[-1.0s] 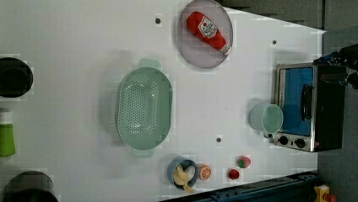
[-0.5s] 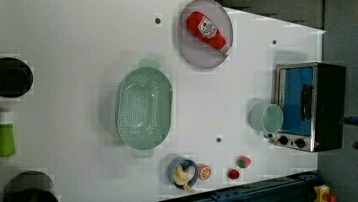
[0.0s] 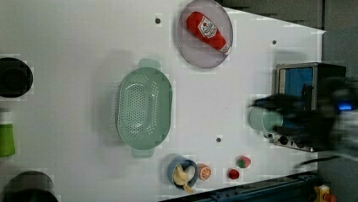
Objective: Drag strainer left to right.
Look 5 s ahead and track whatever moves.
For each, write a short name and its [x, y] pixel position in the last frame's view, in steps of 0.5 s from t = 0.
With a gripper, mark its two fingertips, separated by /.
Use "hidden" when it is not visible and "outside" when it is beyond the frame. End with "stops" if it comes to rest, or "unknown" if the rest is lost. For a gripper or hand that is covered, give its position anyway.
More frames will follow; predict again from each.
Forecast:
green oval strainer: [144, 108] [144, 108] [144, 108] [148, 110] [156, 111] [170, 110] [190, 110] [211, 106] [227, 109] [235, 109] [240, 109]
black two-finger gripper: [250, 104]/[272, 129] [168, 122]/[186, 148] [147, 113]/[156, 141] [153, 107]/[158, 133] [162, 98]/[166, 123] [175, 97]/[177, 122] [194, 99]/[195, 124] [214, 96]/[215, 120] [229, 101]/[230, 123] [237, 99]/[239, 121] [246, 97]/[251, 118]

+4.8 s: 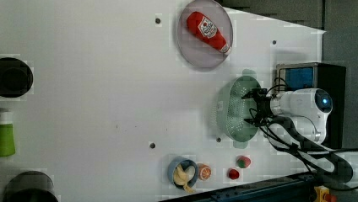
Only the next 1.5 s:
black two-finger gripper: [241, 98]/[244, 120] [253, 94]/[263, 116] [301, 94]/[311, 119] [321, 124]/[337, 149]

